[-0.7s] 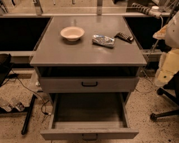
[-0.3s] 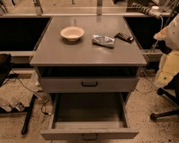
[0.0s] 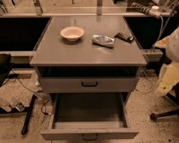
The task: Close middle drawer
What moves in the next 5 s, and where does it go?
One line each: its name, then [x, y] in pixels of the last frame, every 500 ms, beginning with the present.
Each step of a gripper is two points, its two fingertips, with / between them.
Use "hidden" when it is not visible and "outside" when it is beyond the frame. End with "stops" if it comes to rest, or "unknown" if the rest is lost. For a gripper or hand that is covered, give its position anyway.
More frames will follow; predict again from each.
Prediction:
robot gripper: [155, 45]/[157, 94] [153, 65]/[154, 105] [150, 88]/[149, 109] [144, 98]/[145, 107] [140, 104]/[141, 108] [131, 111]/[133, 115] [123, 118]/[124, 121] [121, 118]/[121, 121] [117, 125]/[117, 127] [113, 134]/[113, 136] [110, 139]/[110, 141]

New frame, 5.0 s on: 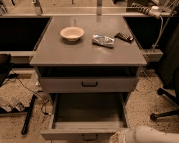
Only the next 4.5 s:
grey drawer with black handle: [89, 117] [89, 117] [89, 117] [89, 115] [89, 108] [89, 105] [89, 103] [89, 102] stops
robot gripper: [110, 139]/[110, 141] [110, 138]/[110, 141] [111, 136]/[110, 142] [111, 131]/[109, 142] [110, 120]/[105, 142] [105, 116]/[103, 126] [105, 108]/[104, 110] [105, 107]/[105, 110] [106, 105]/[104, 112] [108, 102]/[103, 118]

